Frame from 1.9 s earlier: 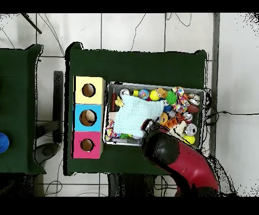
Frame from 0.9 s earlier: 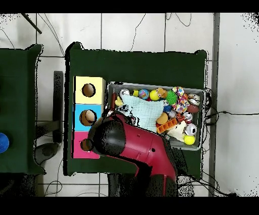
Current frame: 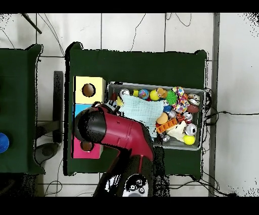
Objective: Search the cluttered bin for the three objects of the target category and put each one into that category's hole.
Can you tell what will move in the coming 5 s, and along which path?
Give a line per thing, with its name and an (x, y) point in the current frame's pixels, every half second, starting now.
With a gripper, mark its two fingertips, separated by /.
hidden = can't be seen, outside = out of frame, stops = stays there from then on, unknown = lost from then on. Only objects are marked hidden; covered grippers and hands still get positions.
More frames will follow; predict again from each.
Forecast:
crushed silver can: (113, 105) (105, 110) (100, 112) (96, 114) (94, 115) (92, 115) (91, 116) (90, 116) (90, 116) hidden (90, 116)
gripper: (109, 107)/(112, 109) (102, 111)/(105, 112) (97, 112)/(100, 114) (94, 114)/(97, 116) (92, 115)/(95, 116) (89, 116)/(92, 117) (88, 115)/(93, 117) (87, 114)/(94, 118) (86, 114)/(94, 118) (89, 110)/(97, 114) (115, 100)/(122, 106)

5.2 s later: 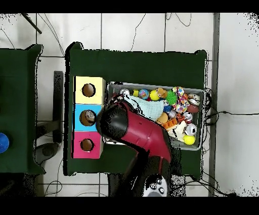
light blue cloth: (138, 116) (138, 116) (138, 116) (138, 116) (138, 116) (138, 117) (138, 117) (138, 117) (139, 117) (142, 117) (149, 117)
gripper: (127, 99)/(134, 105) (139, 103)/(145, 109) (130, 115)/(137, 120) (127, 120)/(133, 125) (127, 122)/(133, 127) (127, 124)/(133, 128) (127, 127)/(127, 127) (127, 125)/(127, 125) (129, 124)/(129, 124) (137, 127)/(137, 127) (158, 127)/(158, 127)

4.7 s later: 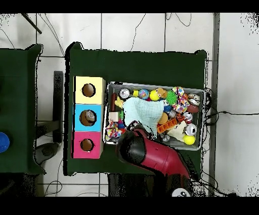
light blue cloth: (144, 117) (152, 118) (168, 123) (175, 127) (181, 131) stops
gripper: (145, 126)/(145, 126) (167, 130)/(167, 130) (186, 141)/(186, 141) (194, 145)/(194, 145) (193, 141)/(194, 141) (187, 132)/(194, 138) (181, 130)/(188, 135) (168, 129)/(175, 135) (163, 127)/(169, 133) (149, 127)/(155, 133) (146, 128)/(151, 134)

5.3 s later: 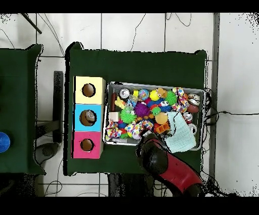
gripper: (147, 129)/(152, 135) (148, 128)/(153, 134) (148, 131)/(152, 137) (146, 136)/(151, 141) (148, 135)/(152, 141) (150, 135)/(155, 141) (152, 135)/(157, 140) (154, 135)/(159, 141) (152, 132)/(156, 137) (141, 135)/(146, 141) (134, 138)/(139, 144)

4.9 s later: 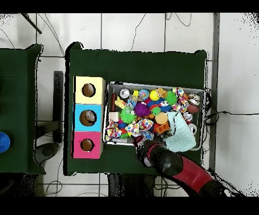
gripper: (134, 138)/(139, 144) (128, 140)/(134, 145) (135, 138)/(141, 142) (146, 132)/(153, 137) (148, 133)/(154, 137) (144, 138)/(150, 142) (144, 139)/(150, 143) (145, 138)/(151, 142) (145, 138)/(152, 142) stops

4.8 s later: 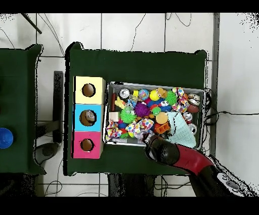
crushed blue and silver can: (145, 136) (145, 136) (145, 136) (145, 136) (144, 135) (145, 131) (149, 126) (151, 125) (151, 125) (149, 125) (148, 125)
gripper: (146, 136)/(152, 141) (146, 136)/(152, 141) (147, 137)/(152, 140) (146, 137)/(151, 140) (147, 136)/(151, 139) (151, 133)/(151, 134) (157, 127)/(157, 127) (157, 122)/(157, 122) (154, 124)/(154, 124) (146, 126)/(153, 130) (141, 126)/(148, 130)

